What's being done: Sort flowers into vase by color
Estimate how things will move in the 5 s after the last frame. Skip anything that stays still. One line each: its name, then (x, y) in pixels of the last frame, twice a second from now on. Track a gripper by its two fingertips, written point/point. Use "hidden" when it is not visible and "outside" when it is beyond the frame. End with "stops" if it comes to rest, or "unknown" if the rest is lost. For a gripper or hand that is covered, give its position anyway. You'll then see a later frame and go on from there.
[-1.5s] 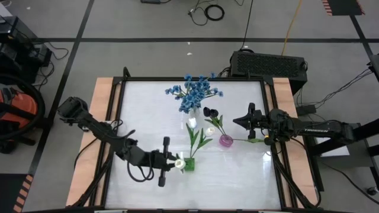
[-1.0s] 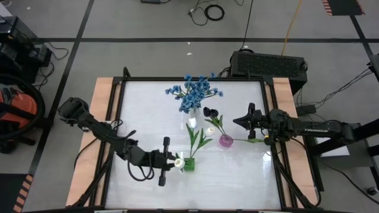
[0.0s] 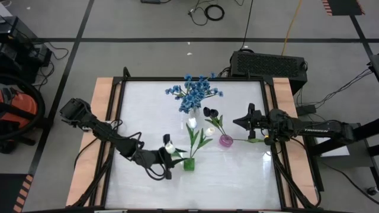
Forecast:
robot's left gripper: (187, 152)/(187, 158) (184, 154)/(184, 161) (173, 151)/(174, 157) (166, 141)/(167, 146) (167, 136)/(167, 137) (161, 137)/(161, 137) (159, 133)/(159, 134) (156, 132)/(156, 132) (152, 129)/(152, 130) (149, 127)/(149, 127) (149, 123)/(149, 123)
robot's right gripper: (233, 121)/(233, 121) (233, 124)/(233, 124) (233, 126)/(233, 126) (234, 127)/(234, 127) (234, 128)/(234, 128) (234, 128)/(234, 128) (235, 128)/(235, 128) (238, 127)/(238, 127) stops

